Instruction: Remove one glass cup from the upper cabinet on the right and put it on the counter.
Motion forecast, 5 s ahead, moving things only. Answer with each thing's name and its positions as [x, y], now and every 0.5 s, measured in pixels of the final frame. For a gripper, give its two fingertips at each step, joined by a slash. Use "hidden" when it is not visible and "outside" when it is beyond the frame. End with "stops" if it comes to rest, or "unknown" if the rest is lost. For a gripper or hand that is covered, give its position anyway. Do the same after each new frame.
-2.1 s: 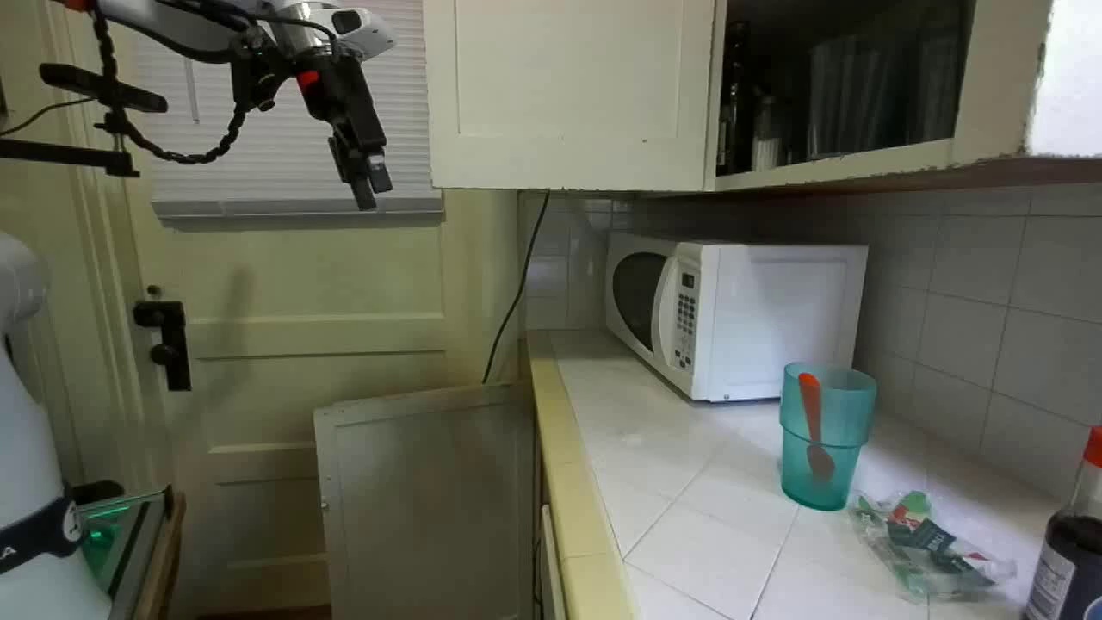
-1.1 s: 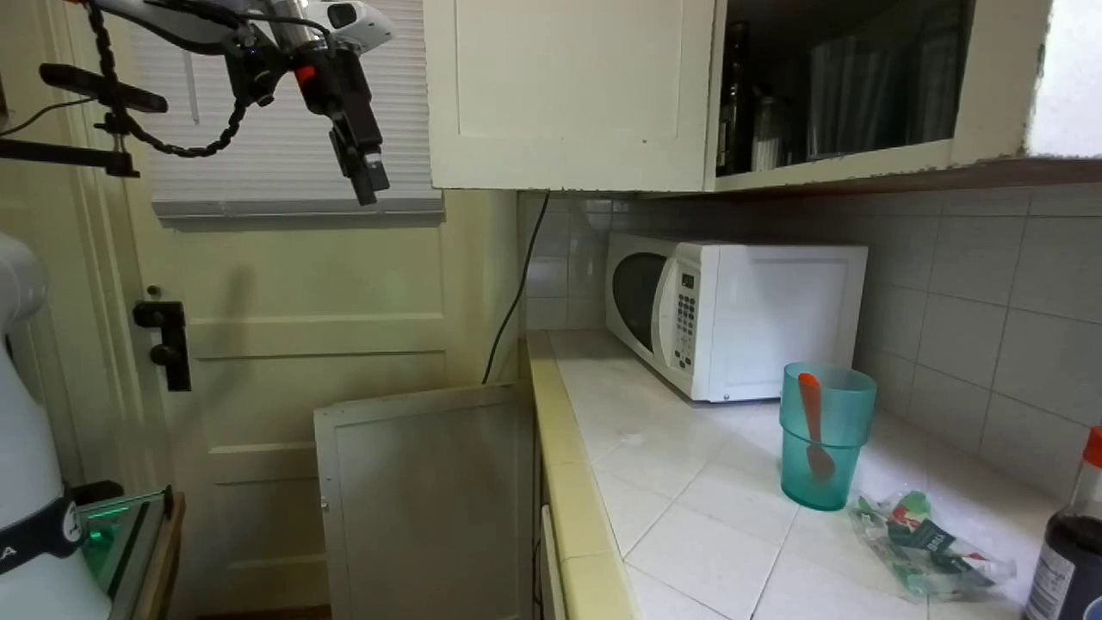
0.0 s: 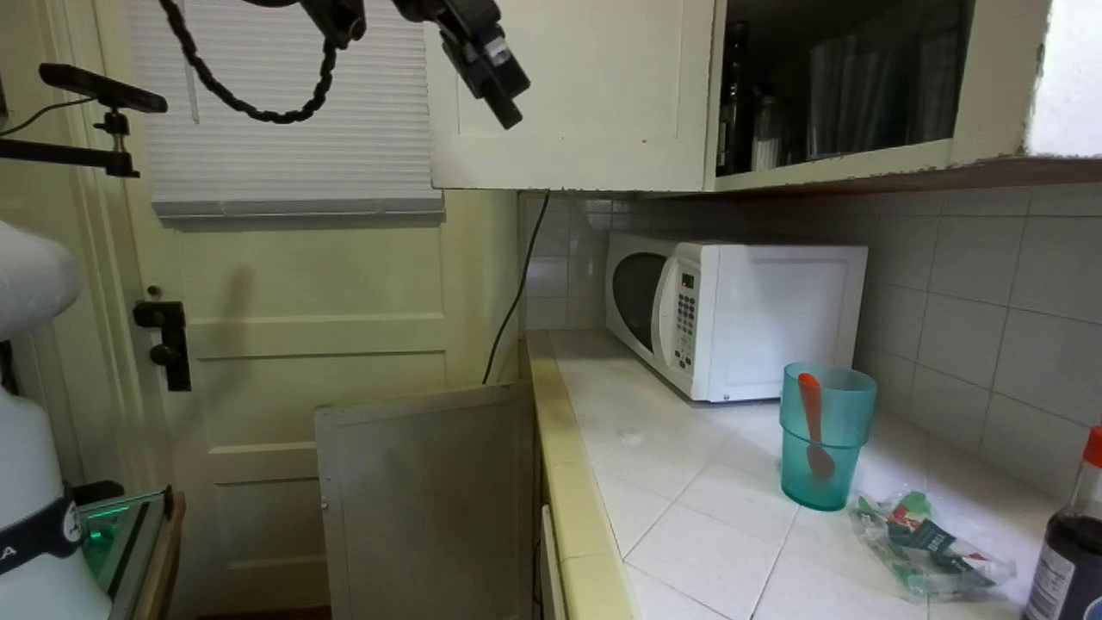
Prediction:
gripper: [523, 95]/[516, 128] [639, 73]/[613, 91] [660, 60]/[634, 76] [712, 66]/[683, 75] [776, 27]/[738, 62] [782, 6]/[742, 41] [795, 22]/[751, 56] [793, 56]/[754, 84] [793, 113]/[759, 130] [807, 102]/[773, 122] [818, 84]/[788, 109]

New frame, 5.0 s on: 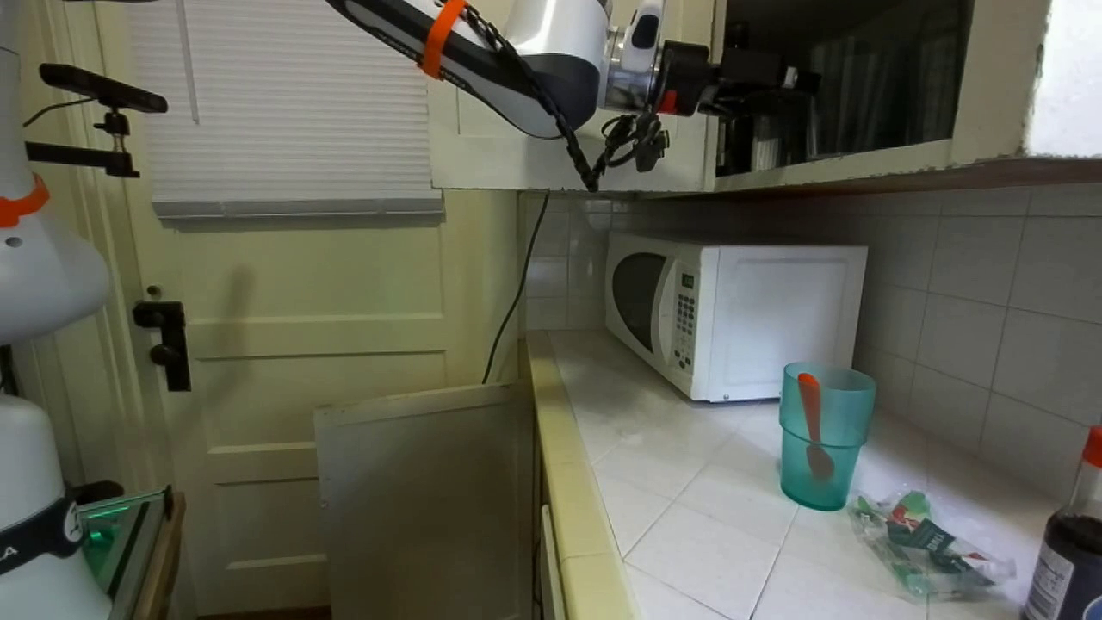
clear glass cup: [837, 100] [837, 100] [837, 100] [837, 100] [837, 100] [837, 100] [838, 100] [841, 100] [841, 98] [837, 90] [839, 72]
gripper: [818, 84]/[788, 109] [823, 115]/[795, 132] [826, 130]/[797, 142] [828, 129]/[798, 141] [830, 132]/[799, 143] [843, 154]/[812, 162] [868, 149]/[836, 158] [878, 147]/[851, 155] [879, 146]/[851, 156] [877, 140]/[851, 152] [896, 89]/[870, 107]

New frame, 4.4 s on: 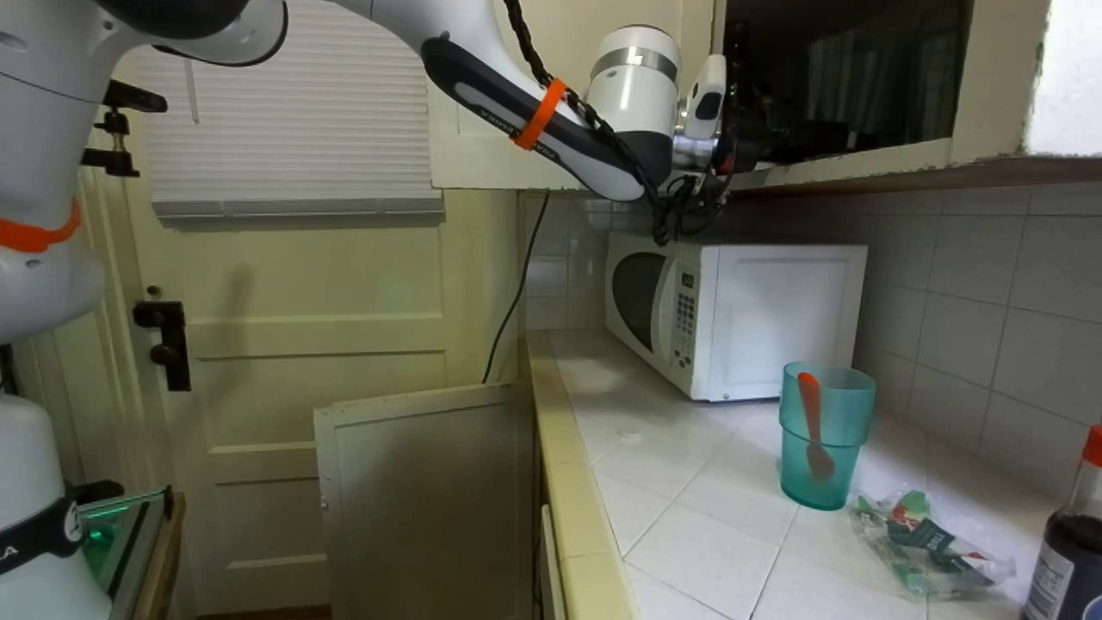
clear glass cup: [837, 93] [839, 76] [840, 59] [808, 55] [754, 62] [712, 104] [690, 152] [696, 214] [694, 250] [675, 322] [655, 351]
gripper: [877, 144]/[850, 154] [895, 97]/[869, 114] [880, 97]/[859, 110] [845, 98]/[833, 109] [781, 110]/[781, 120] [728, 159]/[738, 166] [690, 192]/[709, 198] [708, 283]/[729, 279] [702, 317]/[725, 311] [663, 389]/[694, 380] [634, 413]/[669, 403]

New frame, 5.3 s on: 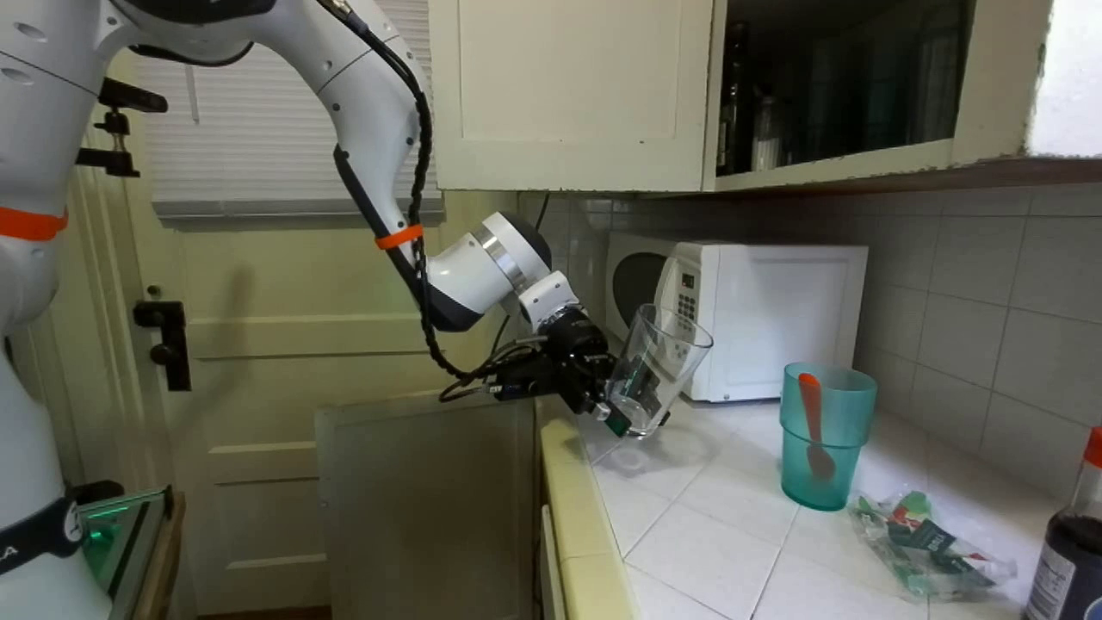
clear glass cup: [654, 369] [661, 374] [678, 360] [676, 349] [671, 317] [664, 288] [637, 312] [603, 335] [603, 349] [603, 358] [593, 371]
gripper: [632, 430]/[668, 420] [637, 435]/[672, 426] [671, 416]/[694, 405] [685, 404]/[690, 391] [681, 405]/[682, 385] [689, 340]/[683, 323] [653, 359]/[645, 342] [617, 385]/[611, 368] [613, 418]/[609, 398] [619, 411]/[616, 392] [609, 426]/[608, 409]

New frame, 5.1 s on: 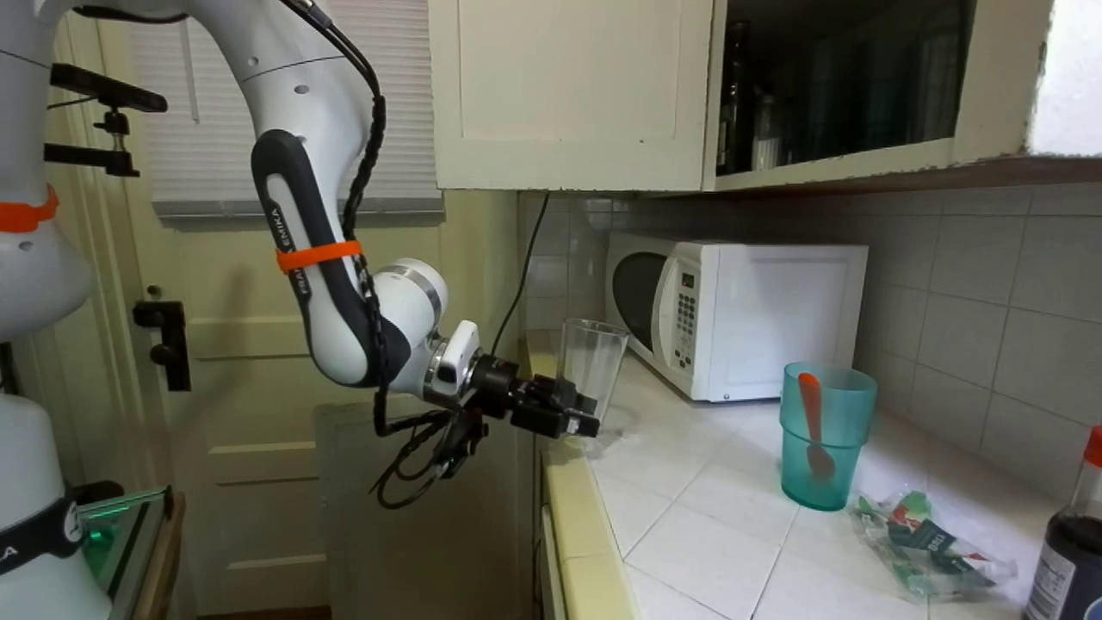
clear glass cup: [589, 375] [578, 367] [577, 346] [566, 348] [553, 350] [564, 368] [565, 367] [557, 350] [553, 342] [566, 359] [589, 378]
gripper: [601, 427]/[601, 410] [592, 413]/[595, 398] [599, 387]/[596, 373] [585, 387]/[580, 372] [574, 388]/[569, 374] [586, 414]/[581, 400] [586, 408]/[581, 394] [575, 383]/[568, 370] [570, 372]/[563, 359] [582, 405]/[578, 388] [602, 423]/[600, 405]

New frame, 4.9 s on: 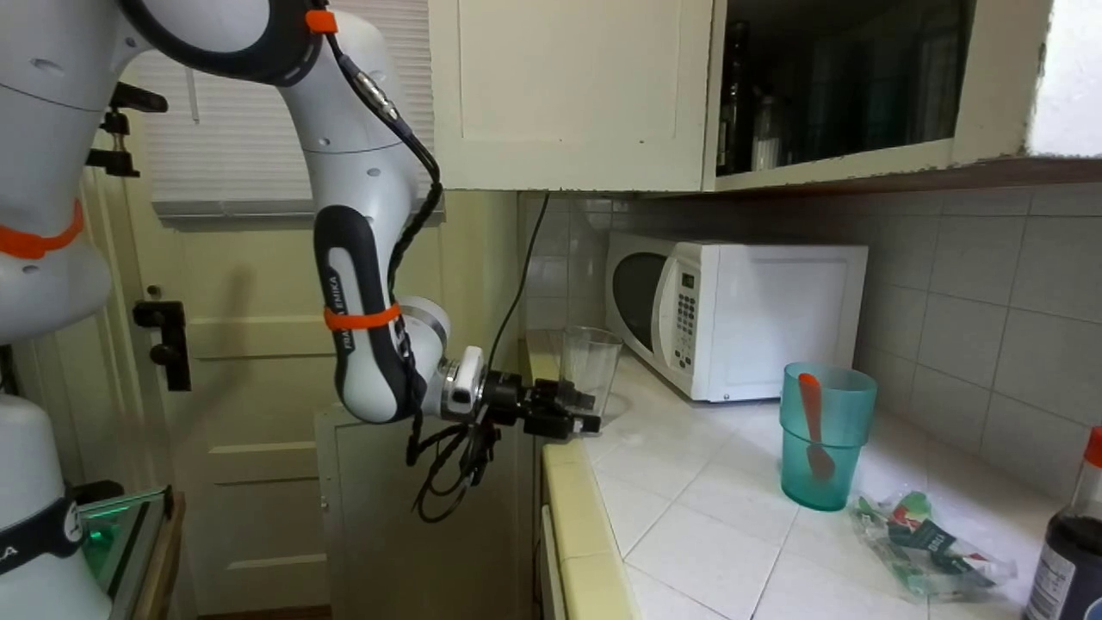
clear glass cup: [587, 377] [598, 385] [613, 394] [596, 381] [579, 369] stops
gripper: [601, 423]/[598, 404] [616, 433]/[613, 415] [633, 443]/[630, 425] [613, 417]/[608, 404] [598, 401]/[591, 390] [594, 398]/[587, 388] [595, 398]/[587, 387] [594, 399]/[587, 387] [592, 399]/[583, 386] [593, 399]/[584, 386] [584, 397]/[575, 383]

